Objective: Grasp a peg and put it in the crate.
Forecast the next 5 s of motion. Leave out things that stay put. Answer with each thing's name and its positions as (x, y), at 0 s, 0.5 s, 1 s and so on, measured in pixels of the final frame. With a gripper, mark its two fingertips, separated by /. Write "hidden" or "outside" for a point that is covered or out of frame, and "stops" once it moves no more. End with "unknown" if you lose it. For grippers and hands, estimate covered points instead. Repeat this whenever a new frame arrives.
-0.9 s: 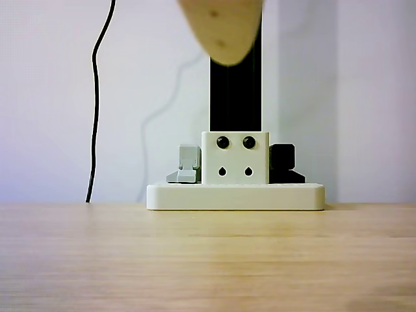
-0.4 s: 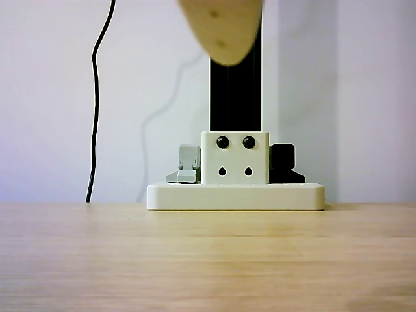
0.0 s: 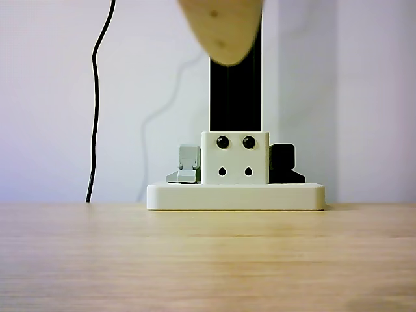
small blue peg: hidden hidden hidden (207, 235) (250, 234) (242, 234) (202, 233) (190, 232) (222, 230) (240, 181) (239, 109)
robot gripper: (226, 63)/(231, 64) (235, 77)/(240, 78) outside (241, 84)/(265, 90) (213, 198)/(263, 196) (146, 226)/(257, 221) (149, 234)/(257, 228) (166, 239)/(257, 235) (203, 240)/(258, 239) (225, 196)/(258, 197) (224, 129)/(257, 129)

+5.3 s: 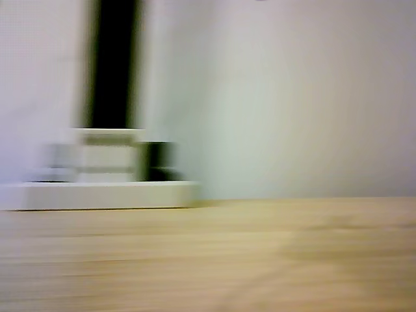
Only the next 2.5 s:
robot gripper: outside outside outside (194, 103)/(259, 117) (219, 57)/(257, 65) (245, 10)/(255, 12)

